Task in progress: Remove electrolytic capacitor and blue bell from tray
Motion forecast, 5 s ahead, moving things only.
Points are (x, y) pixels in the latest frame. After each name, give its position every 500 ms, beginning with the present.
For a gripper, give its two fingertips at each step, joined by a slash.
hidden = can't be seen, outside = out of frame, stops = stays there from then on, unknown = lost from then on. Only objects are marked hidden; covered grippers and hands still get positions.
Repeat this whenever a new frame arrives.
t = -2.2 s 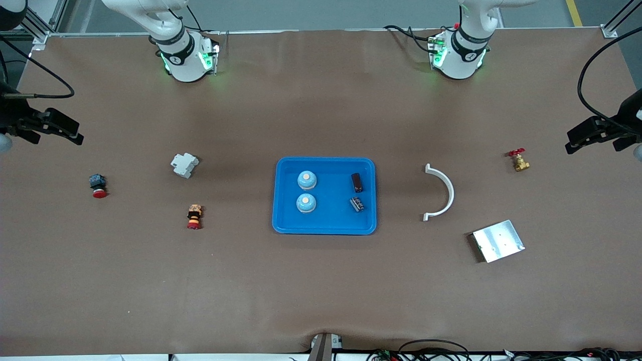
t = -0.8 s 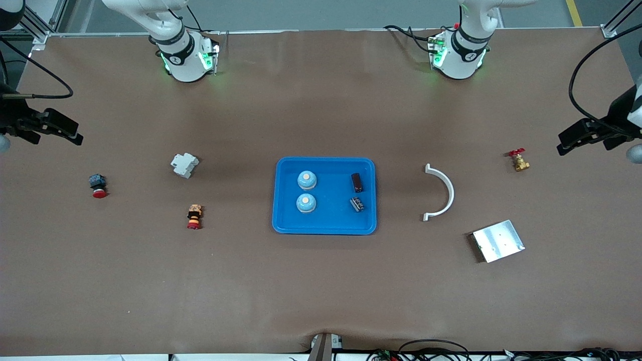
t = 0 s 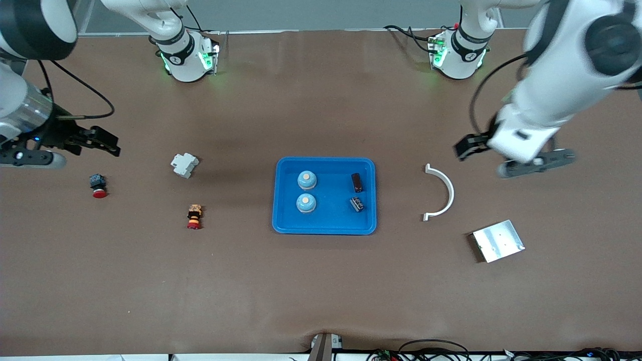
blue bell: (307, 179) (307, 179) (307, 179) (307, 179) (307, 179) (307, 179) (307, 179) (307, 179) (307, 179) (307, 179) (288, 182)
robot's left gripper: (464, 158)/(501, 149) (392, 163)/(423, 151) (356, 178)/(380, 160) (337, 188)/(357, 167) (340, 195)/(361, 178) (343, 191)/(367, 180) (343, 191)/(366, 181) (343, 190)/(366, 179) (341, 188)/(363, 176) stops
robot's right gripper: (81, 151)/(116, 152) (150, 149)/(183, 153) (212, 155)/(242, 163) (254, 173)/(280, 182) (284, 177)/(309, 185) (290, 178)/(314, 186) (293, 177)/(317, 185) (295, 175)/(318, 184) (295, 175)/(319, 183) (301, 177)/(317, 182) (293, 181)/(310, 186)

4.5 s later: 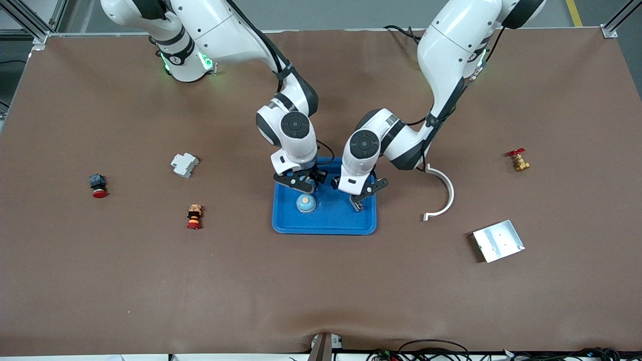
blue bell: (307, 179) (287, 182) (265, 184) (211, 179) (168, 171) (134, 170) (118, 168) (121, 165) (125, 164) stops
robot's left gripper: (340, 185)/(362, 174) (341, 186)/(359, 175) (346, 185)/(354, 180) (348, 184)/(356, 179) (363, 181)/(372, 176) (391, 179)/(402, 176) (415, 173)/(425, 172) (446, 177)/(457, 177) (471, 182)/(481, 184) (466, 192)/(475, 194) (468, 196)/(478, 198)
robot's right gripper: (301, 177)/(317, 182) (291, 181)/(308, 187) (253, 180)/(273, 183) (200, 176)/(221, 175) (155, 167)/(176, 164) (123, 170)/(142, 164) (107, 171)/(126, 164) (106, 166)/(123, 160) (117, 165)/(133, 159) (120, 167)/(136, 161) (118, 167)/(140, 158)

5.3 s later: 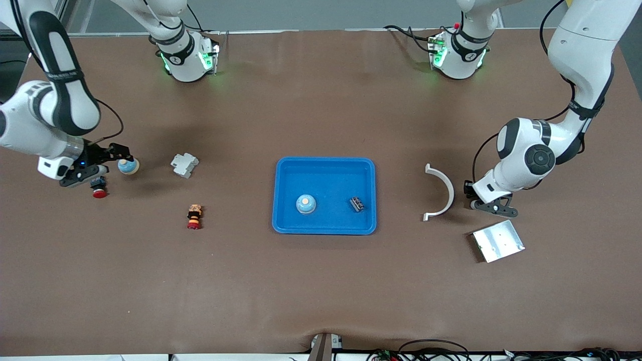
robot's left gripper: (469, 196)/(479, 198) (465, 195)/(483, 199) (463, 195)/(489, 200) (468, 191)/(495, 194) (460, 190)/(490, 187) (425, 196)/(452, 185) (388, 201)/(412, 183) (369, 217)/(388, 195) (347, 215)/(364, 193) stops
robot's right gripper: (108, 169)/(131, 159) (105, 179)/(132, 172) (135, 187)/(162, 190) (171, 201)/(197, 209) (235, 198)/(260, 210) (266, 202)/(289, 215) (280, 202)/(302, 216) (294, 199)/(316, 212) (302, 192)/(323, 205) (300, 195)/(321, 208) (300, 197)/(321, 209)

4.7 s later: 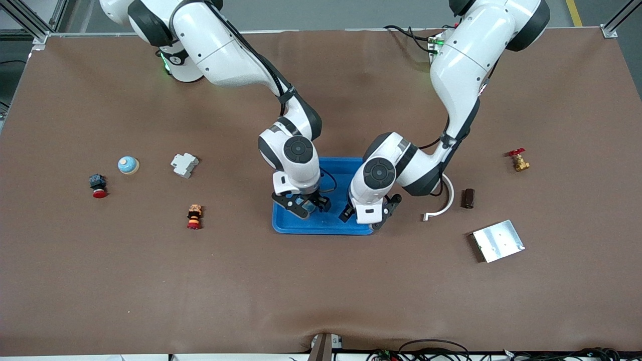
blue bell: (306, 204) (306, 204) (303, 205) (283, 213) (244, 219) (196, 214) (165, 210) (156, 207) (155, 207) (155, 204) (154, 200)
robot's left gripper: (346, 215)/(362, 195) (347, 215)/(363, 195) (346, 215)/(362, 196) (348, 214)/(360, 199) (352, 212)/(357, 205) (357, 216)/(363, 209) (398, 202)/(408, 198) (428, 183)/(438, 182) (425, 186)/(435, 186) (420, 190)/(429, 190) (429, 196)/(438, 196)
robot's right gripper: (300, 196)/(321, 209) (302, 200)/(318, 209) (299, 199)/(315, 207) (274, 207)/(291, 213) (237, 215)/(256, 218) (187, 211)/(207, 211) (152, 208)/(172, 206) (146, 206)/(164, 203) (145, 207)/(162, 203) (149, 204)/(165, 198) (144, 200)/(161, 194)

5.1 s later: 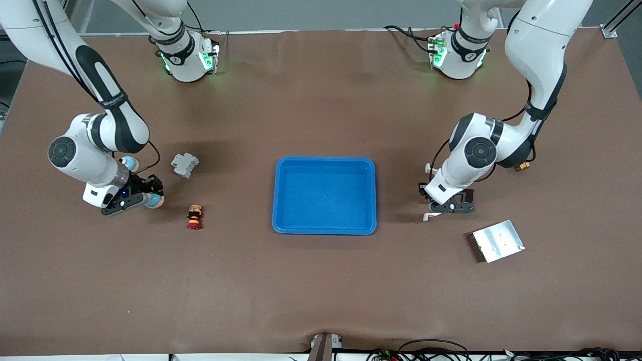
robot's left gripper: (427, 196)/(437, 197) (425, 196)/(434, 197) (422, 197)/(437, 197) (418, 199)/(444, 198) (426, 200)/(454, 199) (481, 204)/(512, 199) (527, 201)/(561, 194) (550, 171)/(589, 163) (557, 159)/(595, 150) stops
robot's right gripper: (143, 200)/(160, 193) (141, 201)/(158, 194) (141, 200)/(158, 193) (142, 199)/(159, 193) (144, 199)/(162, 193) (142, 199)/(163, 192) (140, 198)/(165, 190) (139, 195)/(166, 190) (103, 191)/(136, 190) (73, 181)/(110, 183) (52, 180)/(89, 184)

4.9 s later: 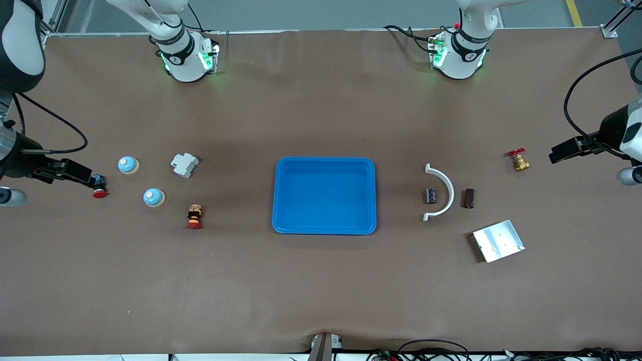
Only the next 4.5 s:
robot's left gripper: (553, 159)/(592, 151) (554, 158)/(594, 152) (562, 161)/(604, 156) (559, 153)/(599, 148) (561, 153)/(602, 149) (565, 148)/(606, 143) stops
robot's right gripper: (54, 180)/(92, 183) (41, 172)/(77, 177) (38, 171)/(76, 176) (30, 170)/(69, 175) (27, 168)/(65, 172) (19, 164)/(59, 168) (16, 154)/(56, 157) (16, 154)/(56, 157) (12, 156)/(54, 159) (12, 157)/(53, 159)

